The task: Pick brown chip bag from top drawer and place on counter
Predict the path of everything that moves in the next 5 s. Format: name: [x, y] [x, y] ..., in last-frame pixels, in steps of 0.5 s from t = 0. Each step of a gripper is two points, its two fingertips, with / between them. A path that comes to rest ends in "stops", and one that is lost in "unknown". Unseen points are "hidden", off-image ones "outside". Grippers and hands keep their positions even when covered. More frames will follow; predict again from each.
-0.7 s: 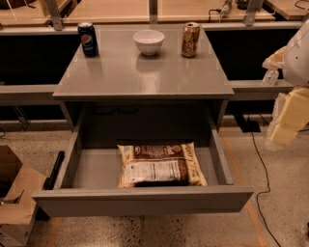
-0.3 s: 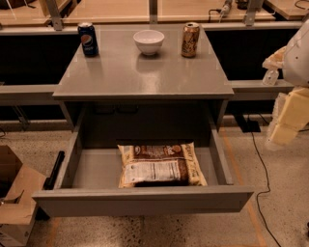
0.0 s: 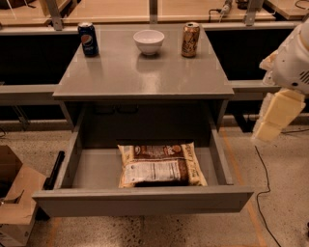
robot gripper: [257, 144]/[253, 137] [237, 139]/[234, 133] [220, 142]/[217, 136] [202, 149]/[199, 143] [194, 150]/[191, 144] [182, 152]/[180, 147] [166, 152]/[164, 146] [150, 154]/[150, 148] [141, 164]/[142, 157] [133, 173]/[135, 165] [134, 175]/[135, 167]

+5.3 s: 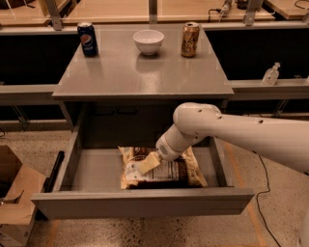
brown chip bag: [161, 167] [161, 166] [162, 165] [172, 144] [197, 103] [195, 101] [184, 89] [169, 70] [152, 57] [158, 52] [157, 62]
robot gripper: [136, 174]/[137, 167] [139, 171]/[140, 167] [141, 169]/[141, 166] [156, 147]/[156, 144] [182, 106]/[182, 103] [178, 102]/[178, 100] [169, 88]/[169, 86] [156, 70]/[156, 67] [142, 57]/[142, 55] [147, 50]/[146, 47] [146, 59]/[145, 55]

